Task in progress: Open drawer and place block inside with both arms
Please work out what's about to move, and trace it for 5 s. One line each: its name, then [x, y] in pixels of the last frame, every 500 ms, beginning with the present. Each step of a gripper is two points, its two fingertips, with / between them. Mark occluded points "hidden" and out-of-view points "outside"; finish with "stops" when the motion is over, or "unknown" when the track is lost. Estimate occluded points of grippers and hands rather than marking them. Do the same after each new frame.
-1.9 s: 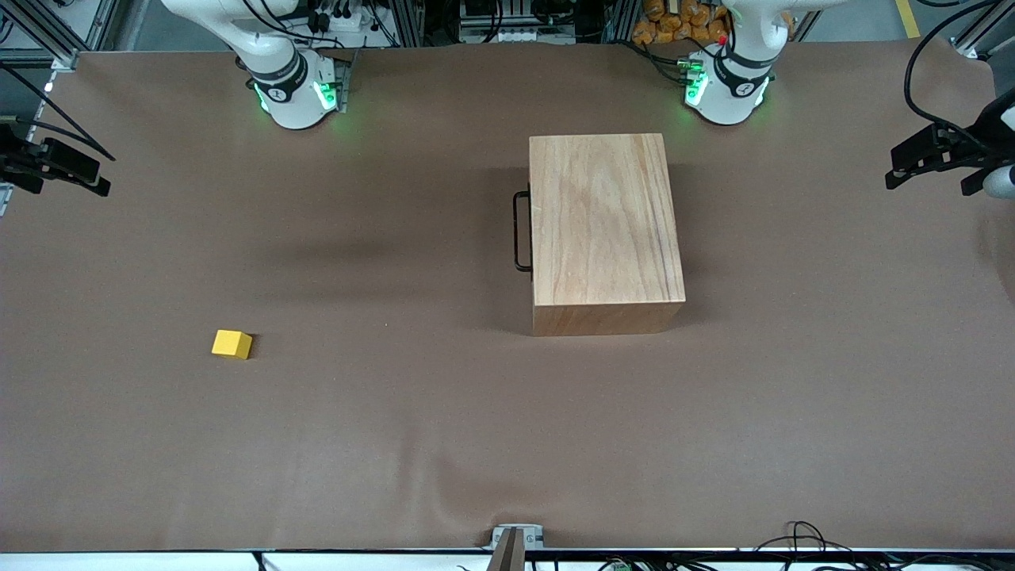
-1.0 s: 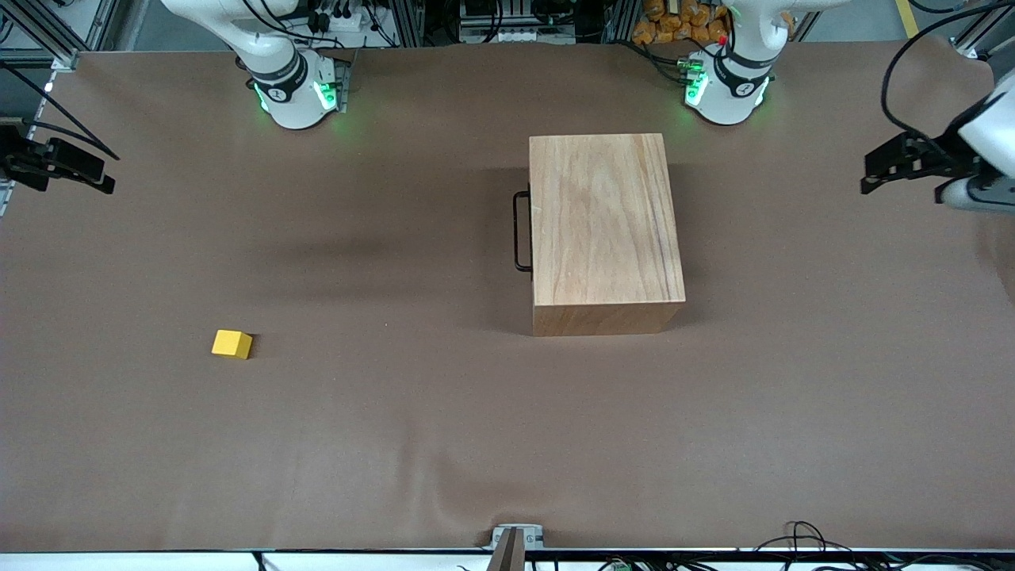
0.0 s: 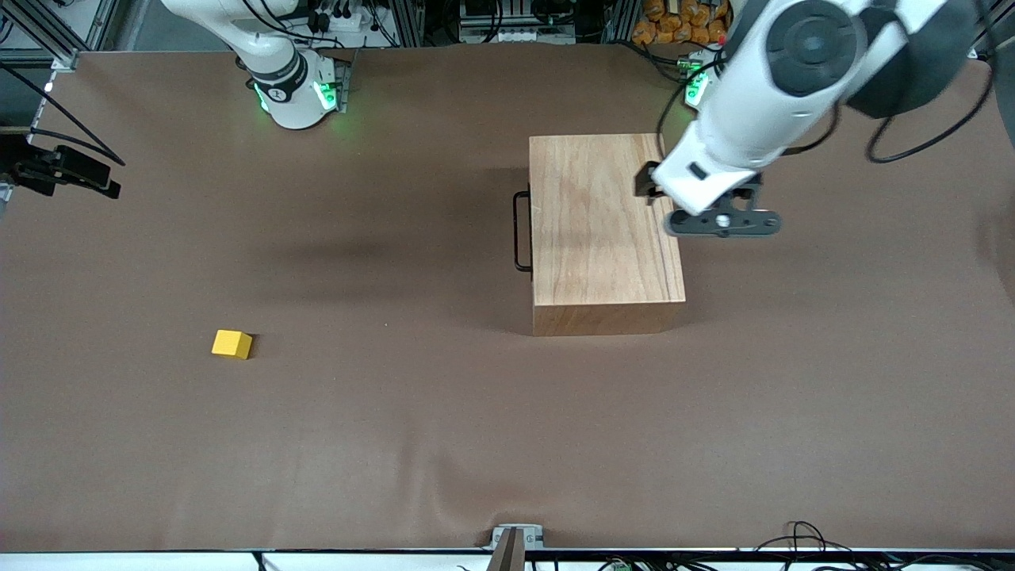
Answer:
wooden drawer with black handle: [596, 233] [596, 233] [596, 233] [596, 233] [596, 233] [596, 233] [594, 233] [593, 233] [584, 233] [567, 233] [553, 233]
robot's left gripper: [651, 199]/[713, 200] [553, 210]/[608, 203] [488, 218]/[538, 207] [466, 227]/[511, 214] [466, 223]/[510, 211] [476, 227]/[519, 218] [477, 229]/[520, 220] [474, 235]/[516, 227] [460, 240]/[503, 234] [441, 237]/[484, 234] [431, 232]/[474, 231]
robot's right gripper: [56, 190]/[116, 192] [55, 205]/[113, 209] [61, 199]/[119, 205] [37, 196]/[96, 208] [31, 195]/[89, 208] [43, 206]/[102, 217] [59, 203]/[118, 213] [86, 225]/[143, 233] [132, 277]/[183, 283] [162, 294]/[209, 300] [194, 337]/[238, 341]

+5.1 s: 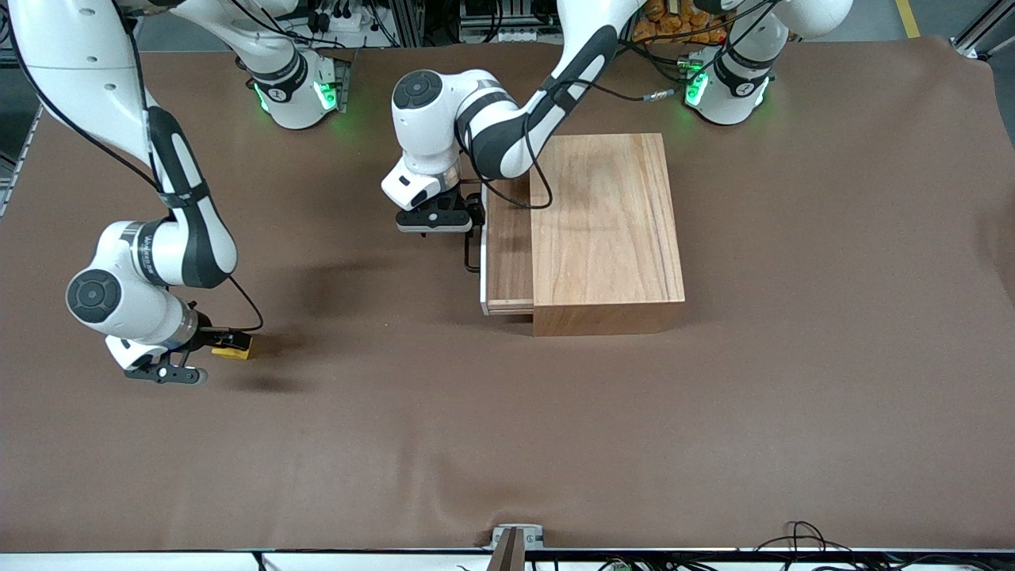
yellow block: [232, 344] [231, 344] [214, 339] [196, 335] [179, 330] [178, 327] [207, 289] [334, 238] [432, 229] [494, 236] [493, 239]
wooden drawer with black handle: [549, 233] [537, 233] [531, 233] [525, 233] stops
robot's left gripper: [424, 232]/[468, 231] [412, 230]/[456, 231] [407, 231]/[451, 233] [397, 228]/[441, 232] [382, 219]/[428, 224] [407, 210]/[458, 210] [492, 226]/[551, 226] [626, 237]/[692, 241] [774, 213]/[847, 220] [846, 179]/[917, 181] [865, 163]/[932, 162]
robot's right gripper: [198, 342]/[242, 346] [212, 343]/[251, 346] [221, 345]/[245, 347] [187, 334]/[215, 336] [170, 329]/[200, 326] [168, 326]/[199, 321] [193, 289]/[223, 282] [321, 238]/[352, 229] [424, 230]/[454, 223] [481, 239]/[507, 234] [483, 240]/[513, 235]

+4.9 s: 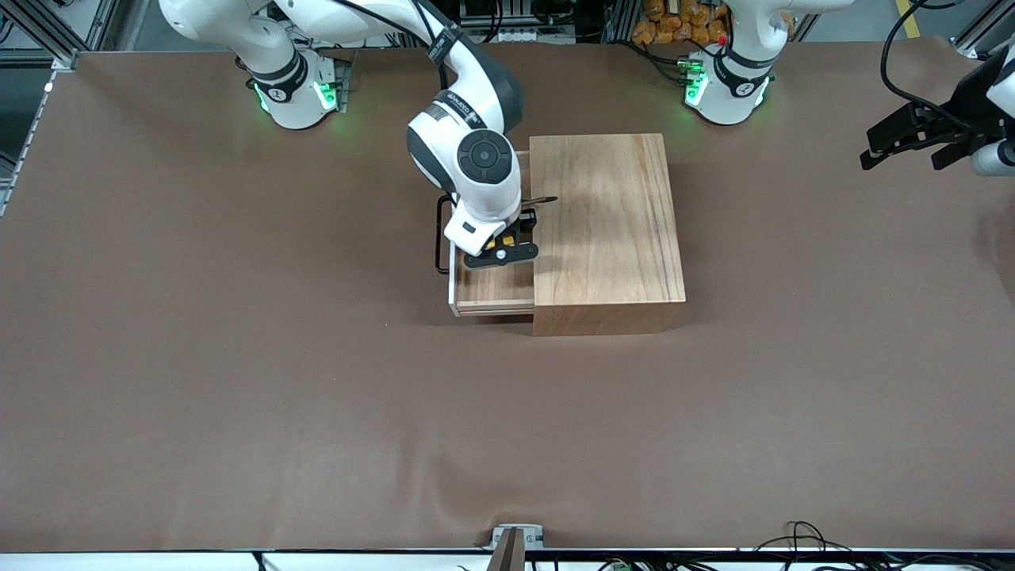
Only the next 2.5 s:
robot's left gripper: [866, 164]/[932, 163] [867, 165]/[935, 165] [886, 169]/[955, 171] [884, 173]/[954, 175] stops
robot's right gripper: [486, 239]/[513, 235] [468, 239]/[515, 232] [389, 238]/[442, 232] [264, 256]/[316, 247] [164, 233]/[215, 232] [102, 219]/[158, 220]

